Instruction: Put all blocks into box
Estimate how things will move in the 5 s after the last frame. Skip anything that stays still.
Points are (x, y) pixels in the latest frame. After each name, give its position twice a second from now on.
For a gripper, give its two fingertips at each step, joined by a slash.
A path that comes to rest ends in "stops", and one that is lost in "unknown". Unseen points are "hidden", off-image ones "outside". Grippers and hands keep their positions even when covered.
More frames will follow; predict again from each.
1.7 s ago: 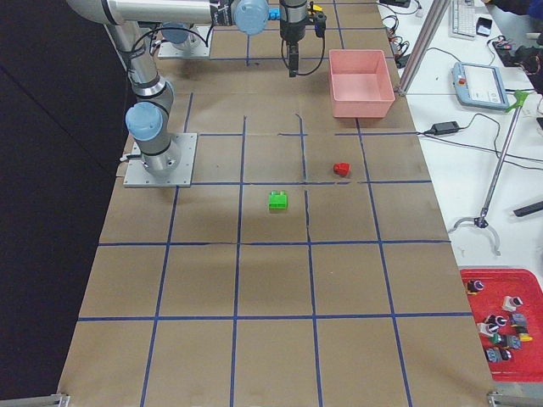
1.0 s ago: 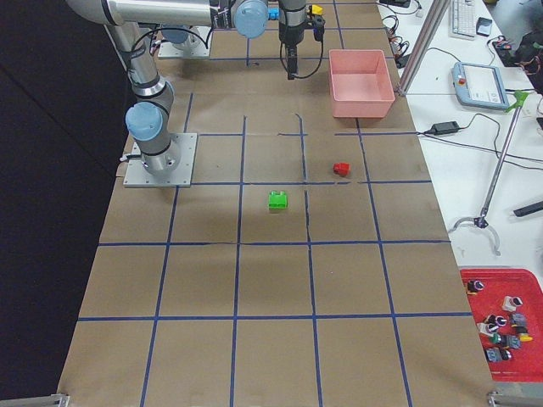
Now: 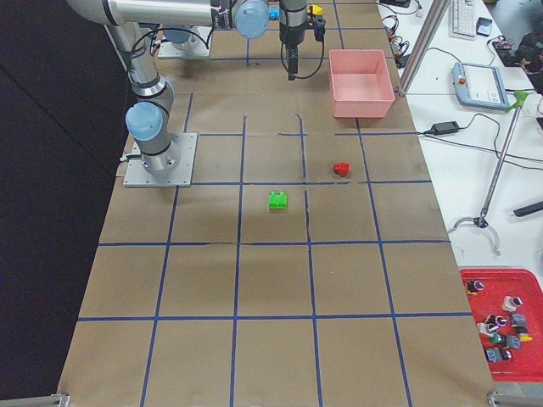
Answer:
robot's left gripper: outside outside outside outside outside/(282, 6) (286, 3)/(285, 11) (284, 7)/(283, 15) (283, 9)/(282, 16) (281, 12)/(280, 19) stops
robot's right gripper: (290, 63)/(292, 80) (291, 65)/(293, 83) (298, 82)/(300, 101) (301, 102)/(301, 122) (301, 118)/(302, 139) (309, 158)/(311, 180) (300, 173)/(302, 194) (288, 180)/(290, 201) (281, 187)/(282, 208) stops

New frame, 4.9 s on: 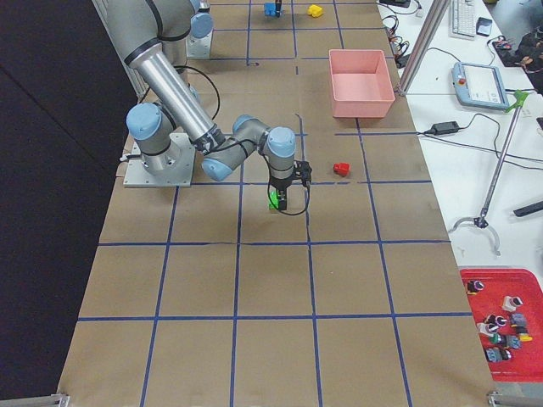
green block: (277, 200) (277, 200) (283, 198) (299, 193) (316, 188) (335, 155) (355, 120) (364, 93) (366, 71) (366, 68) (364, 82)
blue block: (272, 9) (273, 5) (274, 2) hidden hidden hidden hidden hidden (367, 73) stops
robot's left gripper: (280, 15)/(279, 18) (280, 13)/(280, 13) (286, 1)/(286, 1) outside (344, 2)/(344, 3) (360, 38)/(360, 39) (367, 56)/(369, 59) (372, 44)/(376, 54) (361, 10)/(366, 19) outside outside
robot's right gripper: (279, 189)/(281, 210) (277, 190)/(279, 210) (276, 195)/(277, 209) (280, 195)/(282, 208) (313, 183)/(317, 196) (353, 134)/(362, 146) (359, 112)/(367, 124) (357, 82)/(363, 95) (362, 59)/(367, 71) (364, 51)/(369, 65) (363, 50)/(371, 69)

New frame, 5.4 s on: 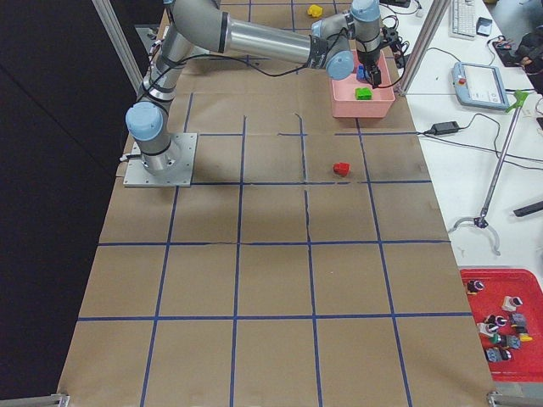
red block: (341, 169) (341, 169) (341, 169) (341, 169) (341, 169) (341, 169) (341, 169) (341, 164) (341, 145) (342, 126) (342, 103)
yellow block: (315, 11) (315, 11) (315, 11) (315, 10) (317, 8) hidden hidden hidden hidden (361, 84) (360, 84)
robot's left gripper: outside outside/(314, 3) (322, 7)/(313, 13) (319, 11)/(311, 16) (318, 11)/(312, 15) outside/(317, 3) outside outside/(350, 4) (357, 33)/(360, 38) (359, 55)/(361, 61) (359, 48)/(364, 57)
robot's right gripper: (367, 72)/(375, 89) (360, 120)/(367, 137) (344, 149)/(347, 167) (338, 156)/(340, 174) (339, 158)/(341, 176) (339, 159)/(341, 177) (340, 161)/(341, 175) (340, 166)/(341, 173) (344, 160)/(345, 167) (345, 136)/(346, 143) (339, 96)/(341, 103)

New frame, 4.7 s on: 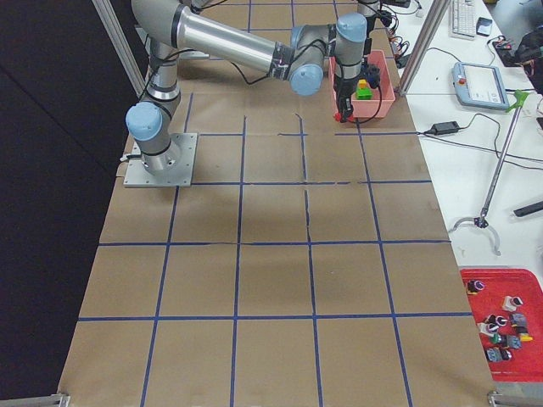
red block: (342, 116) (341, 91) (341, 66) (345, 72) (350, 79) (347, 84) (339, 89) stops
robot's left gripper: (360, 54)/(364, 62) (355, 34)/(360, 43) (335, 7)/(338, 15) outside outside outside stops
robot's right gripper: (342, 117)/(343, 124) (336, 82)/(338, 88) (339, 66)/(340, 72) (354, 59)/(355, 65) (358, 61)/(361, 67) (358, 57)/(365, 70) (352, 52)/(360, 64) (325, 27)/(331, 37) (284, 53)/(286, 66) (276, 67)/(275, 81) (275, 58)/(273, 74)

